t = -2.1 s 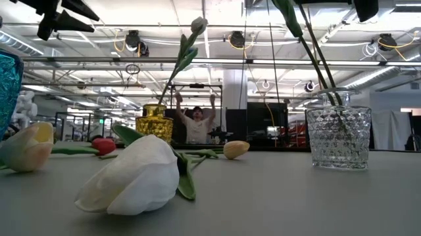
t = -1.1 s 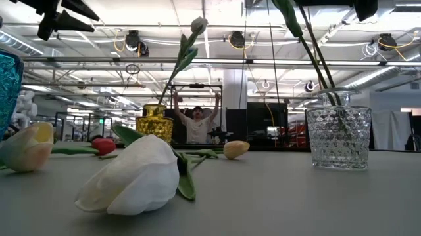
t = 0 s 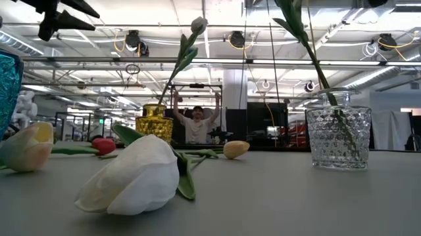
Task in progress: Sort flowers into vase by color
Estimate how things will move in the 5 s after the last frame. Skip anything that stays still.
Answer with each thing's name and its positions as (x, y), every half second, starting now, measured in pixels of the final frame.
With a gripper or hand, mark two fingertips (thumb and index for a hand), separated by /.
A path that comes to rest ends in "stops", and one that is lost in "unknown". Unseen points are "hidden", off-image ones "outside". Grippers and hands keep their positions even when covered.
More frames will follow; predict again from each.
robot's left gripper: (96, 30)/(100, 18) (77, 51)/(85, 37) (76, 75)/(90, 64) (71, 107)/(86, 101) (79, 126)/(93, 123) (74, 142)/(87, 143) (79, 144)/(92, 145) (76, 144)/(89, 145) (78, 145)/(90, 146) stops

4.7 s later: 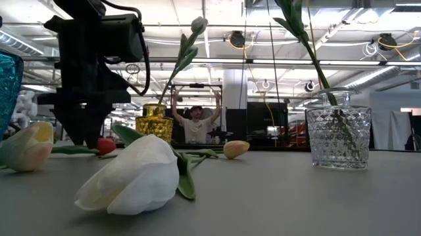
red tulip: (78, 149) (78, 149) (78, 149) (80, 149) (80, 149) (78, 149) (73, 135) (70, 113) (80, 61) (92, 18) (111, 6)
robot's left gripper: (80, 145)/(92, 147) (77, 147)/(90, 148) (65, 149)/(77, 151) (74, 151)/(87, 151) (71, 151)/(83, 151) (69, 151)/(70, 151) (69, 148)/(70, 148) (61, 115)/(61, 115) (86, 65)/(86, 65) (117, 17)/(117, 17) outside

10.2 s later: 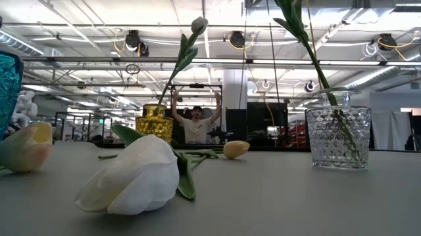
red tulip: hidden hidden hidden hidden hidden hidden hidden hidden hidden (416, 8) (393, 10)

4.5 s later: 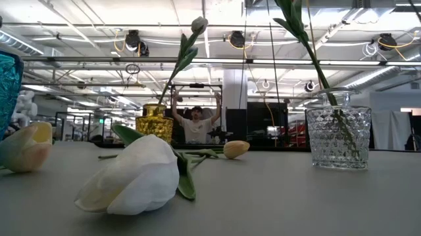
red tulip: (416, 8) (393, 10) (370, 12) (347, 14) (343, 25) (338, 35) (331, 39) (330, 44) (330, 51) (328, 55) (328, 55)
hand on the left: (178, 93)/(176, 91) (179, 99)/(177, 97) (180, 104)/(179, 102) (181, 109)/(180, 108) outside outside outside outside outside outside outside
hand on the right: (216, 95)/(217, 93) (211, 101)/(212, 99) (206, 107)/(207, 104) (201, 113)/(203, 110) (199, 120)/(199, 117) (196, 126)/(195, 124) outside outside outside outside outside
robot's left gripper: outside outside outside (115, 13)/(118, 10) (137, 12)/(139, 8) outside stops

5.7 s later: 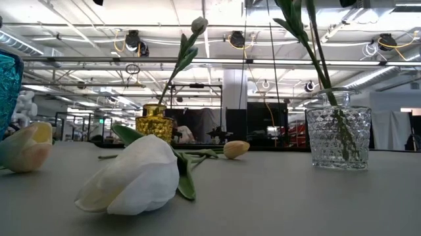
red tulip: (323, 64) (320, 63) (316, 61) stops
robot's left gripper: outside outside outside outside outside outside (149, 0)/outside (199, 14)/(207, 5) (177, 42)/(187, 34) (170, 95)/(190, 82) (177, 131)/(206, 117)

